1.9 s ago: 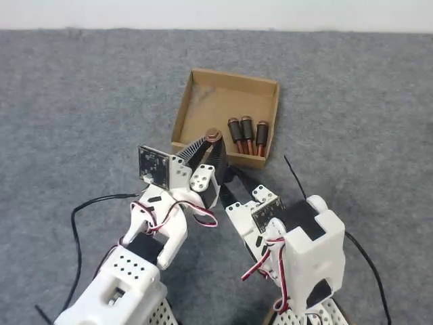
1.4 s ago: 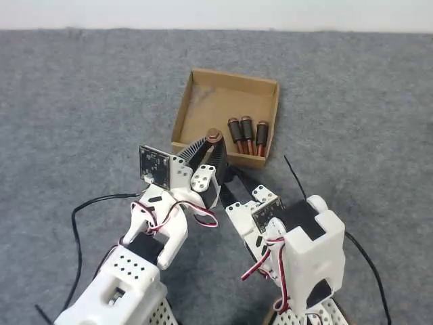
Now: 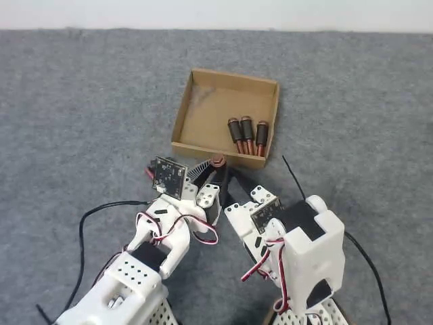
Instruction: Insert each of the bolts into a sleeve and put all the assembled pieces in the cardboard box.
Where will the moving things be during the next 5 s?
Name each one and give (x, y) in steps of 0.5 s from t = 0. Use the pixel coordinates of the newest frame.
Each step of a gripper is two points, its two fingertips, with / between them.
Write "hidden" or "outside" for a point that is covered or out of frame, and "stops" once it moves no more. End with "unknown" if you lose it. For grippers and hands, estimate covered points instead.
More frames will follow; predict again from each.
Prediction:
copper bolt: (220, 169) (224, 171) (228, 172) (229, 173) (230, 173) (229, 172) (227, 154) (225, 132) (222, 109) (218, 106) (215, 110)
black sleeve: (223, 174) (226, 174) (229, 173) (229, 173) (229, 173) (229, 172) (227, 154) (224, 131) (222, 109) (217, 103) (213, 105)
left gripper: (212, 162)/(224, 165) (215, 161)/(228, 166) (211, 159)/(225, 165) (182, 149)/(192, 152) (153, 138)/(158, 139) (121, 168)/(126, 168) (111, 177)/(116, 177) (106, 179)/(111, 179) (101, 181)/(106, 180) stops
right gripper: (218, 177)/(231, 171) (220, 176)/(234, 170) (223, 175)/(236, 169) (223, 175)/(236, 169) (223, 174)/(236, 168) (223, 173)/(236, 167) (220, 156)/(234, 149) (218, 134)/(232, 127) (215, 111)/(229, 105) (212, 108)/(225, 101) (210, 111)/(223, 105)

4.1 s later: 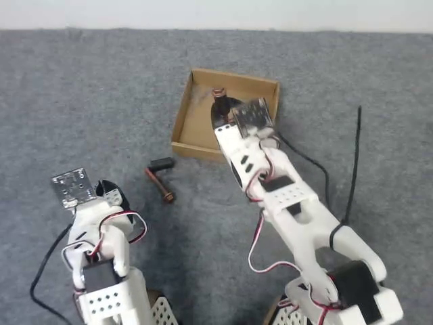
copper bolt: (222, 105) (217, 106) (216, 113) hidden (229, 133) stops
black sleeve: (221, 104) (216, 103) (214, 108) hidden hidden (228, 126) stops
left gripper: (100, 181)/(106, 181) (100, 181)/(106, 181) (100, 181)/(106, 181) (100, 181)/(106, 181) (100, 181)/(106, 181) (103, 181)/(108, 181) (88, 184)/(93, 183) (73, 185)/(78, 183) (62, 204)/(68, 200) (49, 215)/(55, 210) (44, 216)/(49, 212)
right gripper: (214, 107)/(229, 100) (211, 108)/(224, 101) (210, 114)/(223, 108) (220, 128)/(233, 125) (223, 127)/(238, 123) (242, 150)/(257, 145) (258, 181)/(272, 175) (261, 193)/(276, 187) (259, 189)/(273, 182) (228, 183)/(239, 173) (185, 174)/(193, 160)

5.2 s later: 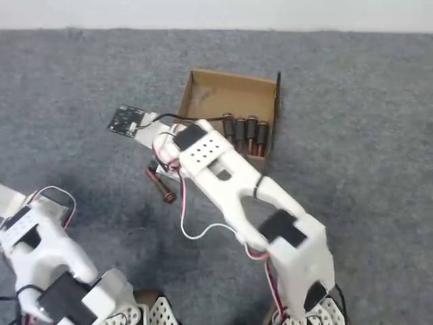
left gripper: (44, 216)/(49, 211) (44, 216)/(49, 211) (44, 216)/(49, 211) (44, 216)/(49, 211) (44, 216)/(49, 211) (45, 216)/(50, 211) (47, 214)/(53, 210) (50, 213)/(56, 208) (52, 212)/(57, 208) (53, 212)/(58, 207) (58, 208)/(64, 204)
right gripper: (166, 169)/(175, 155) (160, 169)/(165, 153) (158, 171)/(162, 154) (161, 172)/(163, 154) (161, 170)/(162, 156) (167, 164)/(168, 152) (192, 137)/(199, 129) (218, 111)/(229, 105) (253, 112)/(266, 108) (286, 144)/(299, 142) (308, 180)/(321, 179)

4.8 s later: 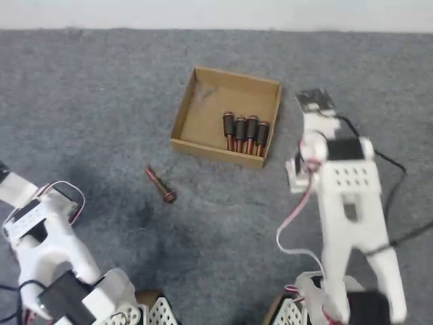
copper bolt: (161, 185) (161, 185) (161, 185) (161, 185) (161, 185) (168, 178) (175, 172) hidden (176, 173) stops
left gripper: (53, 212)/(58, 207) (67, 201)/(73, 199) (81, 191)/(88, 191) (105, 181)/(113, 186) (143, 172)/(155, 187) (155, 170)/(166, 183) (167, 168)/(178, 179) (169, 170)/(180, 178) (151, 173)/(166, 175) (139, 175)/(156, 176) (138, 177)/(153, 179)
right gripper: (302, 172)/(315, 170) (316, 193)/(329, 192) (329, 214)/(342, 213) (336, 226)/(349, 226) (333, 225)/(346, 225) (331, 225)/(344, 224) stops

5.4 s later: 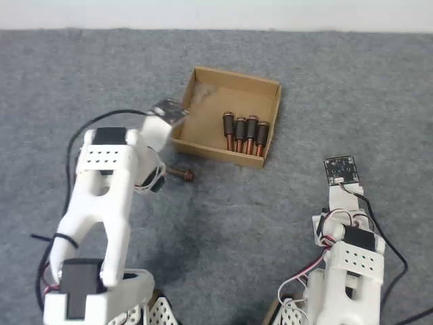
copper bolt: (176, 173) hidden hidden hidden hidden (171, 183) (173, 183) (173, 182) (173, 182) (161, 189) (142, 201)
left gripper: (141, 169)/(155, 179) (167, 165)/(176, 180) (177, 165)/(185, 181) (174, 166)/(182, 176) (170, 170)/(180, 175) (167, 172)/(178, 174) (165, 170)/(180, 172) (165, 168)/(181, 170) (167, 166)/(180, 167) (155, 173)/(167, 173) (135, 186)/(146, 184)
right gripper: (329, 225)/(342, 224) (329, 225)/(342, 224) (329, 225)/(342, 224) (329, 226)/(341, 224) (328, 226)/(340, 225) (327, 227)/(340, 225) (327, 227)/(340, 225) (327, 227)/(340, 225) (327, 227)/(340, 225) (326, 217)/(339, 215) (324, 200)/(337, 198)

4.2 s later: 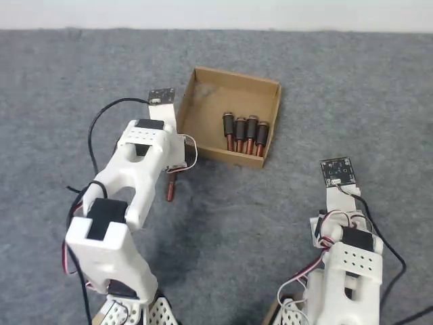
copper bolt: (173, 181) (154, 193) (135, 205) (116, 217) (115, 217) (115, 217) (115, 217) (115, 216) (117, 215) (117, 215) (124, 201)
black sleeve: hidden hidden hidden hidden (308, 141) (269, 145) (252, 127) (216, 114) (204, 131) (209, 157) (210, 168)
left gripper: (168, 165)/(179, 166) (147, 178)/(159, 177) (127, 191)/(138, 189) (106, 204)/(118, 200) (106, 204)/(118, 200) (106, 204)/(118, 200) (106, 204)/(118, 200) (106, 202)/(118, 199) (108, 202)/(119, 198) (108, 201)/(120, 198) (117, 187)/(128, 185)
right gripper: (327, 227)/(340, 225) (325, 210)/(338, 209) (323, 193)/(336, 192) (321, 177)/(334, 175) (304, 148)/(318, 147) (262, 148)/(277, 145) (246, 131)/(260, 127) (210, 118)/(224, 114) (197, 135)/(211, 130) (202, 162)/(216, 155) (203, 172)/(217, 166)

